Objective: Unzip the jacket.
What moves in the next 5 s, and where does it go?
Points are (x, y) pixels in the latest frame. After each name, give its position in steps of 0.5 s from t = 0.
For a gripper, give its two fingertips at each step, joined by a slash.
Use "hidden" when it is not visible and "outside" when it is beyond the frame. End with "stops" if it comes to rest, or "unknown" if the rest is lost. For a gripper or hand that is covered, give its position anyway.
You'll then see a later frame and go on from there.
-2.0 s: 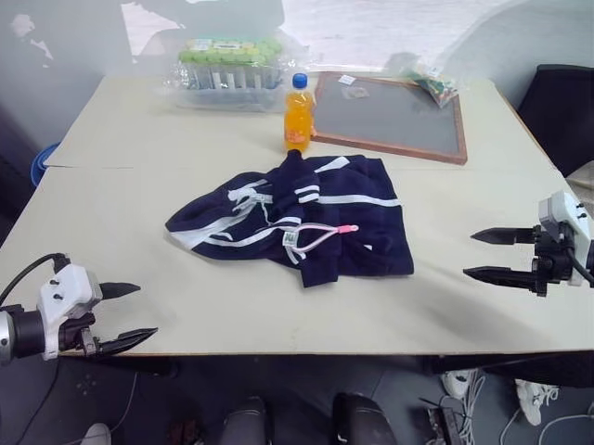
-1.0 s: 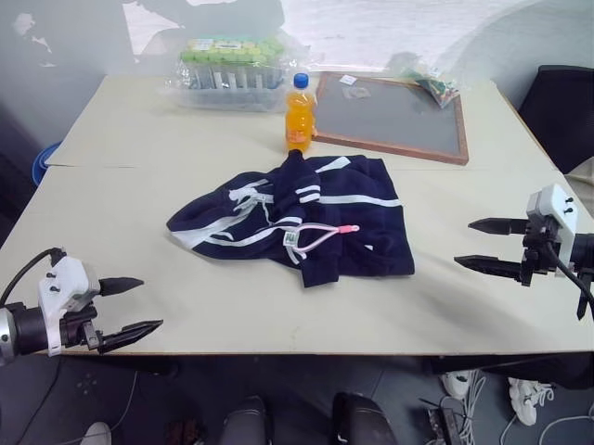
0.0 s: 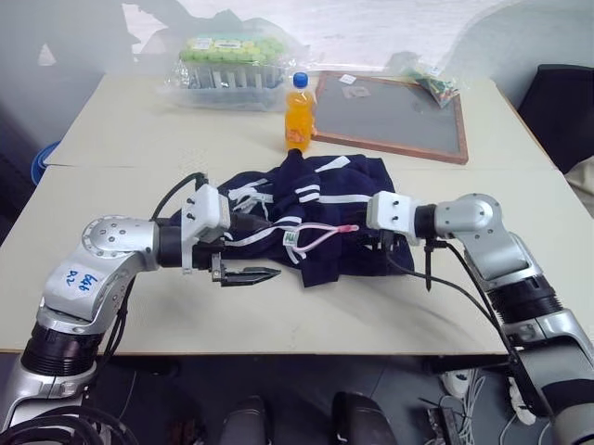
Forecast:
navy hooded jacket with white stripes: (299, 218) (300, 218) (307, 218) (298, 218) (300, 218) (303, 218) (299, 218) (300, 218) (297, 218) (299, 220) (299, 237)
pink looped plastic tool: (319, 235) (322, 232) (474, 214) (531, 259) (533, 264) (536, 265) (533, 263) (535, 263) (529, 261) (533, 262) (525, 258)
left gripper: (273, 223)/(282, 272) (277, 222)/(285, 271) (309, 215)/(316, 267) (295, 212)/(303, 261) (235, 208)/(249, 253) (203, 202)/(223, 245) (209, 198)/(228, 242) (217, 194)/(236, 237) (227, 193)/(242, 236) (226, 195)/(242, 238) (232, 197)/(248, 242)
right gripper: (340, 221)/(338, 239) (340, 222)/(340, 228) (496, 227)/(496, 233) (534, 246)/(520, 260) (444, 210)/(417, 238) (332, 232)/(320, 254) (319, 235)/(314, 244) (340, 222)/(334, 232) (318, 242)/(316, 249) (328, 237)/(325, 245) (342, 295)/(338, 302)

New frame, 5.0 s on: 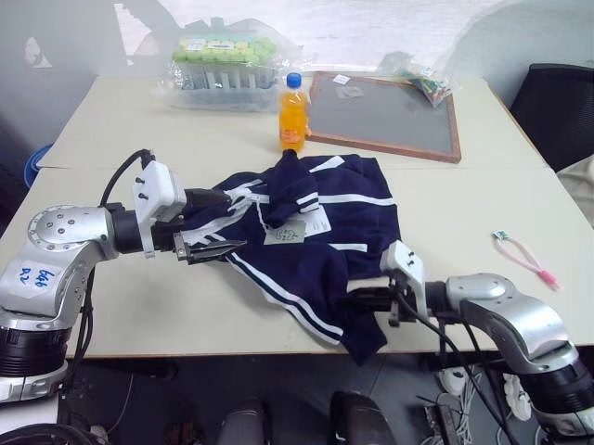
navy hooded jacket with white stripes: (299, 237) (303, 238) (301, 238) (301, 238) (300, 281) (297, 282) (299, 283) (303, 283) (303, 283) (303, 282) (298, 272)
pink looped plastic tool: (525, 258) (532, 262) (529, 261) (529, 261) (531, 261) (534, 263) (537, 266) (543, 269) stops
left gripper: (232, 197)/(248, 242) (230, 220)/(236, 269) (236, 240)/(238, 283) (230, 263)/(231, 273) (212, 331)/(211, 337) (210, 317)/(205, 334) (226, 275)/(219, 314) (262, 235)/(254, 275) (282, 250)/(275, 272) (287, 232)/(284, 238) (230, 169)/(229, 174)
right gripper: (342, 295)/(338, 302) (379, 236)/(373, 278) (369, 248)/(373, 284) (372, 264)/(373, 272) (407, 326)/(407, 334) (397, 320)/(405, 344) (388, 290)/(396, 337) (385, 257)/(384, 311) (388, 251)/(381, 302) (390, 246)/(380, 296) (388, 247)/(378, 296)

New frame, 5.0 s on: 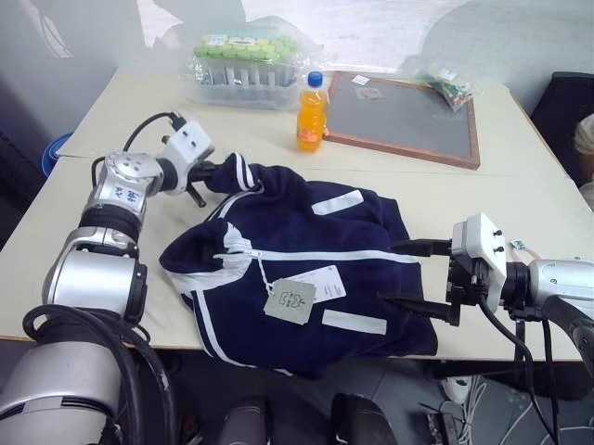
navy hooded jacket with white stripes: (298, 272) (296, 273) (290, 273) (292, 273) (290, 272) (291, 272) (292, 272) (294, 273) (293, 275) (287, 276) (286, 274)
pink looped plastic tool: (543, 269) (540, 267) (532, 263) (535, 264) (529, 262) (532, 263) (533, 264) (532, 265) (531, 264) (526, 261) (522, 255)
left gripper: (230, 169)/(229, 174) (223, 176)/(221, 184) (176, 155)/(184, 192) (249, 237)/(240, 274) (244, 241)/(242, 280) (245, 240)/(243, 279) (243, 241)/(239, 274) (252, 254)/(251, 260) (248, 253)/(246, 259) (242, 255)/(240, 261) (238, 259)/(236, 264)
right gripper: (388, 247)/(378, 296) (381, 248)/(372, 296) (351, 249)/(350, 301) (301, 265)/(298, 307) (316, 267)/(317, 309) (296, 260)/(295, 299) (302, 265)/(303, 275) (324, 246)/(322, 249) (372, 219)/(369, 223) (517, 206)/(513, 211) (463, 210)/(460, 216)

